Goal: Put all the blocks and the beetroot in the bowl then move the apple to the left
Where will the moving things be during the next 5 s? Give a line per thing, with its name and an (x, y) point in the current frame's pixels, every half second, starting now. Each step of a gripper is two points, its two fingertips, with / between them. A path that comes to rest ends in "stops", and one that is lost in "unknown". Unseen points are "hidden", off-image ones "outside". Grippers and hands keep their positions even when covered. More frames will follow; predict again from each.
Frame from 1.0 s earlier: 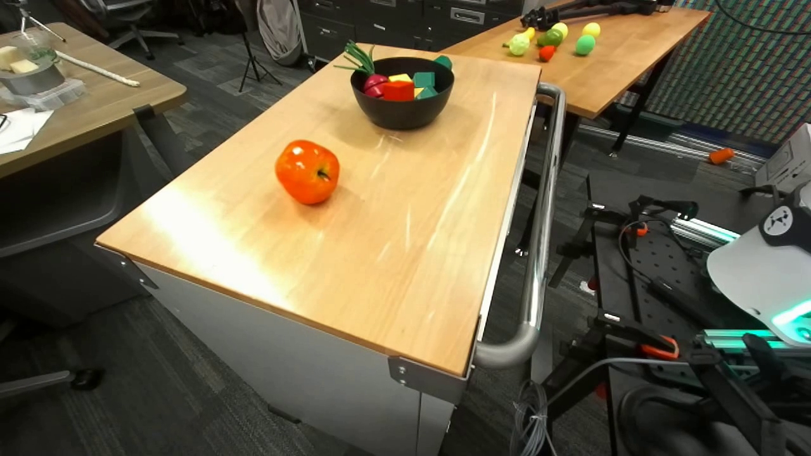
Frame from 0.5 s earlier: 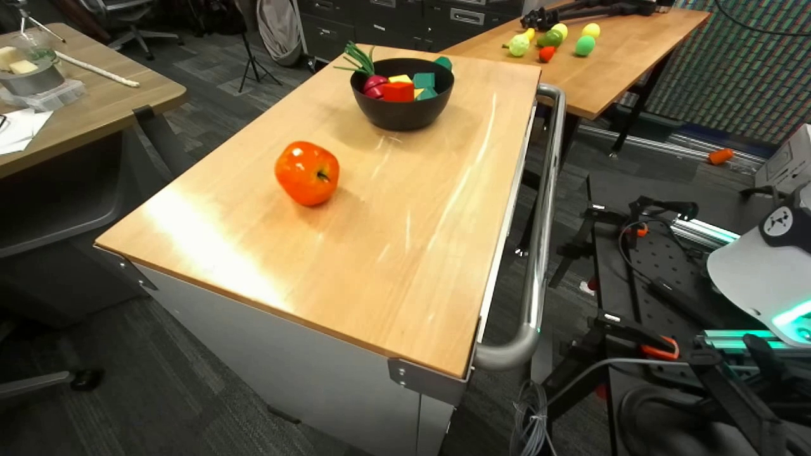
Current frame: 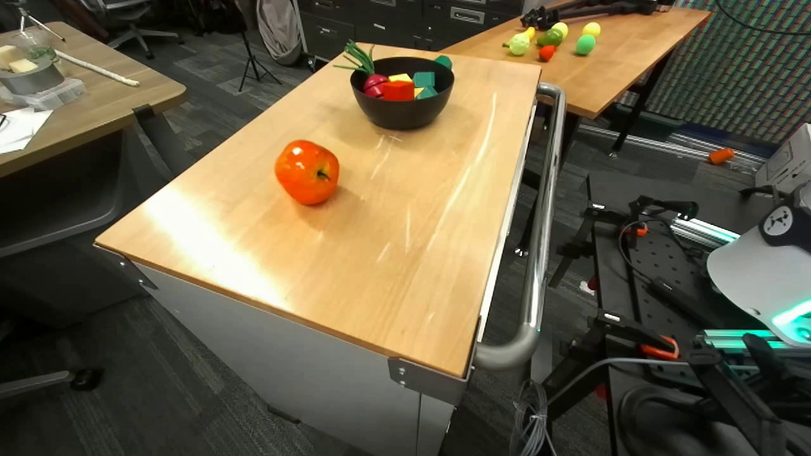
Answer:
green cylinder block: (442, 65) (442, 65) (442, 65) (442, 65) (442, 65) (441, 61) (440, 53) hidden hidden (376, 94) (376, 94)
gripper: outside outside outside (452, 42)/(413, 49) (456, 58)/(419, 68) (454, 71)/(435, 77) (444, 38)/(425, 42) outside (393, 53)/(370, 55) (411, 46)/(374, 51) outside

